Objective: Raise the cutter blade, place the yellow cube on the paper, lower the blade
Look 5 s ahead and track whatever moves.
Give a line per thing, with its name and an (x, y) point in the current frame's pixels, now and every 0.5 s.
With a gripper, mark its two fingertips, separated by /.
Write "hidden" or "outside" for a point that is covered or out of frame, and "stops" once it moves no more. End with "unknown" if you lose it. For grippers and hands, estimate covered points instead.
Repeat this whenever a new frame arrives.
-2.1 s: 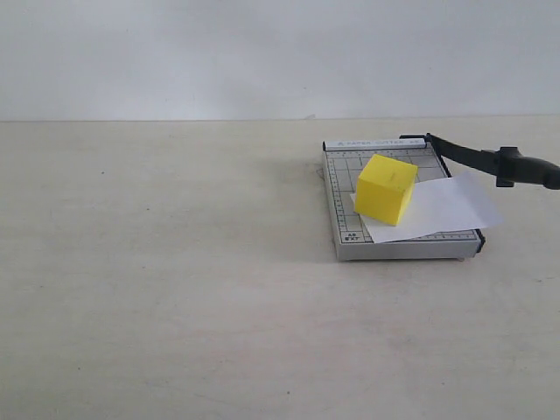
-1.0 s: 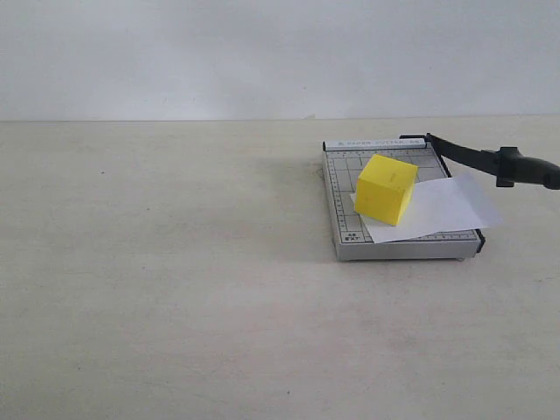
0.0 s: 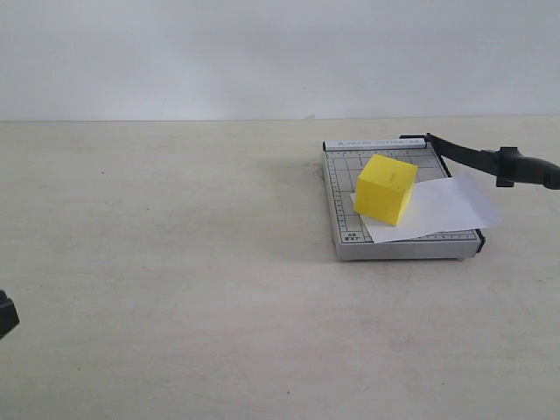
black cutter blade arm: (501, 164) (501, 164) (501, 164) (501, 164) (501, 164) (501, 164) (501, 164) (501, 164) (501, 164) (500, 166) (496, 181)
left gripper: (17, 315)/(6, 296) (29, 338)/(18, 319) outside outside outside outside outside outside outside outside outside
right gripper: outside outside outside outside outside (548, 140)/(556, 131) (513, 116)/(523, 103) (497, 163)/(516, 150) (512, 176)/(514, 157) (524, 191)/(512, 167) (523, 216)/(511, 193)

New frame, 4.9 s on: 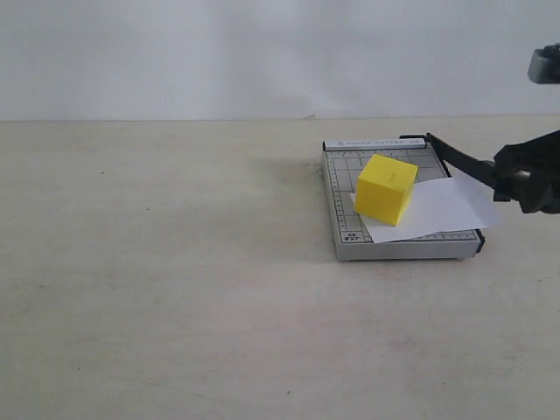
black cutter blade arm: (497, 176) (492, 195) (488, 208) (487, 209) (492, 194) (496, 180) stops
narrow white paper strip: (479, 201) (480, 203) (479, 205) hidden hidden (482, 225) stops
right gripper: (525, 208)/(510, 185) (518, 243)/(513, 220) (513, 265)/(514, 244) (512, 267)/(514, 246) (518, 242)/(514, 220) (524, 217)/(514, 193) (511, 209)/(506, 182) (494, 206)/(495, 175) (493, 204)/(494, 171) outside outside

